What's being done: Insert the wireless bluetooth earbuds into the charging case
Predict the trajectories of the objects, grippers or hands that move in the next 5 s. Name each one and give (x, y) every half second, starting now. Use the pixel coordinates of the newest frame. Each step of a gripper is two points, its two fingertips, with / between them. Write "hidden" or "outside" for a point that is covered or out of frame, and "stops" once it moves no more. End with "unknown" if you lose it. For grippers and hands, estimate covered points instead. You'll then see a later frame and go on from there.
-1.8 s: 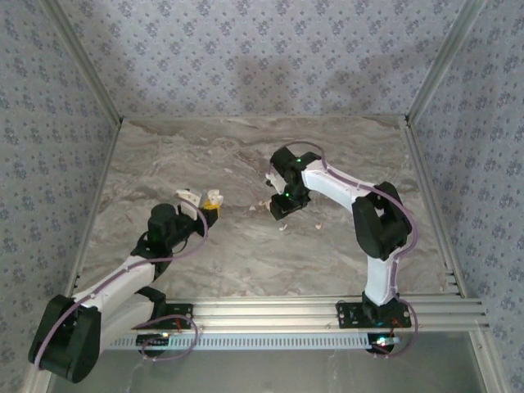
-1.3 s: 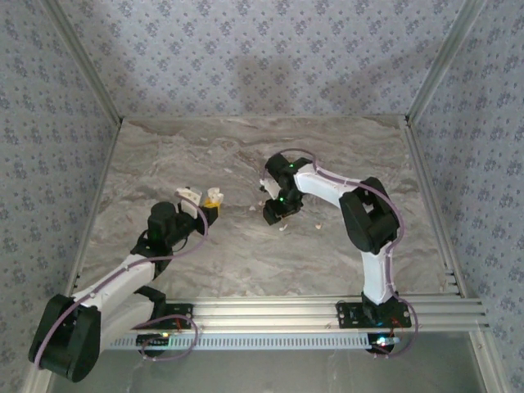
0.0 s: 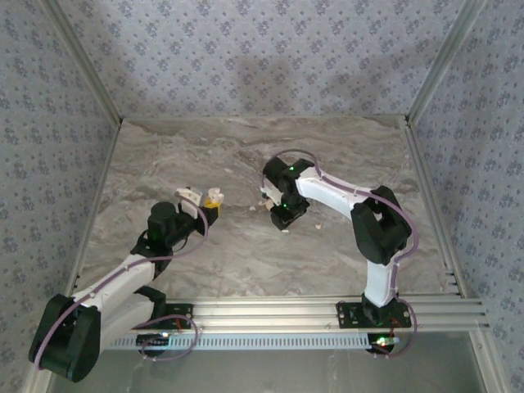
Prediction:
white round charging case: (215, 196) (215, 196) (215, 196) (216, 195) (216, 195) (216, 195) (216, 195) (216, 195) (216, 195) (216, 196) (241, 201)
robot's left gripper: (215, 202)/(218, 204) (215, 202)/(218, 204) (215, 201)/(218, 203) (215, 200)/(219, 202) (216, 201)/(219, 203) (215, 200)/(219, 203) (215, 200)/(219, 203) (215, 200)/(219, 203) (215, 200)/(219, 203) (216, 202)/(219, 204) (237, 209)/(240, 212)
robot's right gripper: (282, 226)/(291, 219) (279, 232)/(287, 223) (280, 225)/(288, 218) (285, 221)/(295, 216) (282, 225)/(294, 223) (280, 227)/(289, 226) (280, 225)/(289, 224) (282, 226)/(290, 225) (281, 226)/(287, 225) (281, 225)/(286, 224) (285, 206)/(290, 204)

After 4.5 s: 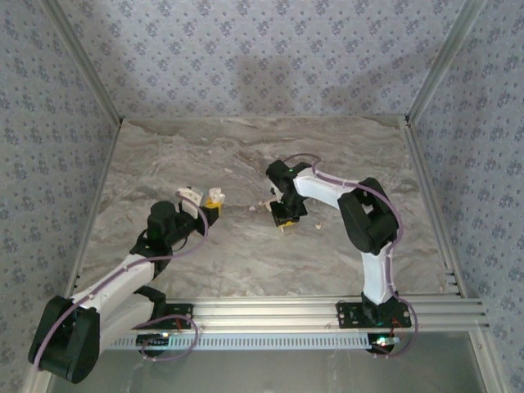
white round charging case: (216, 196) (241, 201) (264, 196) (272, 192) (273, 188) (273, 187) (273, 186) (273, 184) (273, 183) (267, 188) (253, 197)
white earbud: (282, 228) hidden (287, 189) (283, 187) (279, 185) (278, 184) (277, 183) (276, 181) (278, 181) (282, 183) hidden
robot's left gripper: (216, 202)/(219, 204) (236, 209)/(239, 212) (264, 201)/(266, 205) (271, 198)/(272, 201) (271, 193)/(273, 197) (272, 192)/(274, 196) (272, 191)/(274, 195) (273, 190)/(275, 193) (274, 188)/(276, 191) (264, 194)/(266, 198) (246, 206)/(249, 210)
robot's right gripper: (281, 225)/(286, 224) (285, 206)/(290, 205) (288, 190)/(293, 188) (282, 187)/(287, 184) (279, 186)/(283, 183) (277, 186)/(282, 184) (277, 183)/(281, 181) (277, 181)/(281, 179) (277, 181)/(281, 179) (286, 192)/(290, 190) (288, 223)/(293, 222)

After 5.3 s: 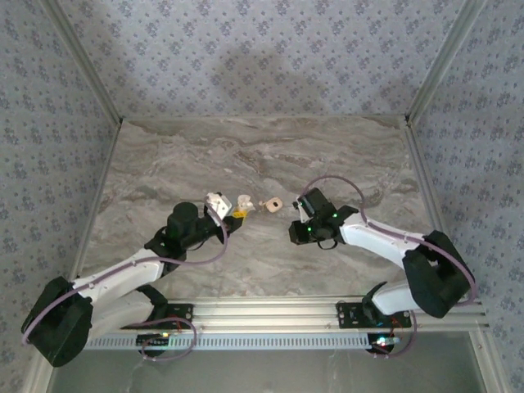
white round charging case: (244, 203) (242, 203) (241, 203) (241, 203) (241, 204) (241, 205) (249, 204) (258, 203) (264, 200) (268, 195) (271, 192)
white earbud: hidden hidden (300, 248) (300, 249) (300, 249) (300, 250) hidden hidden hidden hidden (276, 187)
robot's left gripper: (242, 208)/(245, 212) (240, 210)/(243, 213) (238, 209)/(242, 212) (238, 209)/(241, 212) (238, 209)/(241, 213) (238, 210)/(241, 213) (243, 214)/(246, 217) (255, 207)/(257, 211) (267, 200)/(269, 204) stops
robot's right gripper: (292, 236)/(297, 235) (297, 246)/(303, 245) (296, 236)/(306, 235) (298, 245)/(309, 244) (296, 247)/(305, 246) (298, 247)/(304, 246) (298, 234)/(303, 234) (293, 207)/(297, 206) (287, 190)/(291, 189) (281, 185)/(285, 184) (277, 187)/(280, 186)

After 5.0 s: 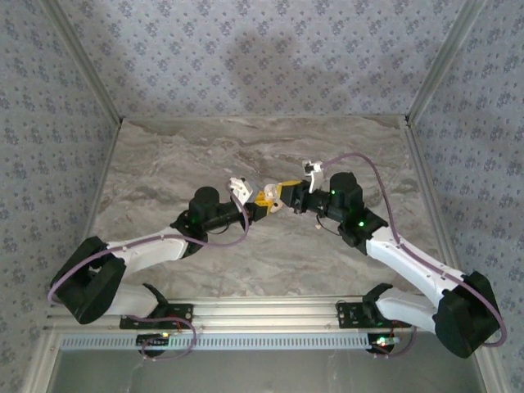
white round charging case: (271, 192) (270, 190) (270, 190) (270, 191) (271, 193) (271, 194) (272, 196) (271, 198) (269, 199) (257, 196) (234, 192)
robot's left gripper: (270, 198)/(272, 202) (269, 196)/(272, 200) (269, 196)/(272, 200) (269, 196)/(272, 200) (270, 198)/(272, 202) (270, 197)/(272, 201) (271, 201)/(273, 205) (272, 203)/(273, 208) (270, 201)/(271, 206) (255, 196)/(258, 199) (227, 195)/(231, 195)
robot's right gripper: (277, 187)/(281, 186) (275, 189)/(279, 187) (275, 189)/(278, 188) (275, 192)/(279, 190) (276, 195)/(280, 192) (284, 194)/(290, 188) (278, 197)/(285, 189) (273, 197)/(278, 189) (281, 203)/(284, 194) (283, 197)/(291, 194) (280, 202)/(290, 201)

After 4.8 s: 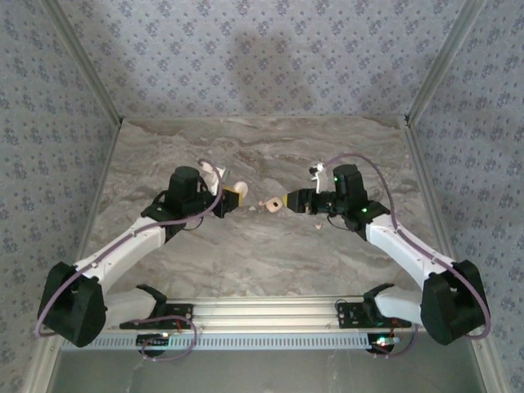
white round charging case: (240, 190) (225, 194) (222, 201) (222, 206) stops
robot's left gripper: (237, 194)/(241, 195) (224, 199)/(227, 198) (221, 205)/(224, 204) (221, 208)/(224, 207) (220, 210)/(224, 208) (216, 214)/(224, 210) (208, 211)/(219, 207) (195, 219)/(208, 216) (194, 224)/(207, 220) (192, 219)/(205, 216) (192, 220)/(204, 217)
robot's right gripper: (284, 199)/(293, 198) (277, 204)/(287, 203) (276, 203)/(286, 202) (273, 201)/(283, 199) (273, 202)/(283, 200) (273, 202)/(283, 201) (275, 202)/(286, 201) (280, 208)/(295, 206) (276, 211)/(295, 200) (268, 209)/(286, 197) (268, 211)/(282, 201)

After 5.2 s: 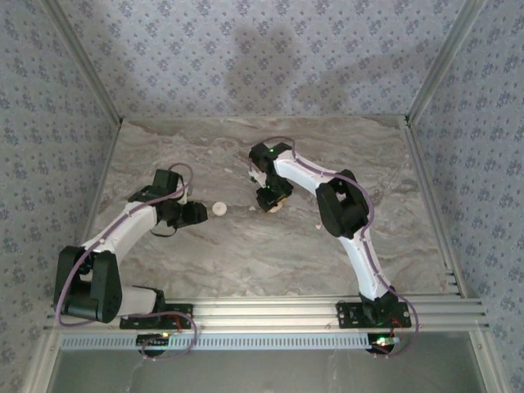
pink charging case: (273, 205) (271, 198) (268, 191) (265, 188) (260, 191) (255, 195) (255, 196) (251, 193) (260, 205) (262, 210) (261, 213)
robot's left gripper: (192, 220)/(204, 217) (199, 204)/(210, 204) (230, 206)/(240, 215) (248, 202)/(256, 214) (252, 189)/(262, 201) (255, 189)/(264, 200) (257, 195)/(261, 200) (253, 193)/(256, 199) (262, 206)/(263, 213) (264, 212)/(265, 219) (265, 214)/(265, 221)
robot's right gripper: (269, 209)/(280, 202) (272, 199)/(284, 194) (269, 187)/(279, 187) (258, 189)/(266, 189) (253, 193)/(261, 193) (251, 194)/(259, 195) (250, 196)/(261, 195) (277, 201)/(288, 185) (278, 219)/(280, 198) (272, 219)/(270, 204) (269, 219)/(267, 210)

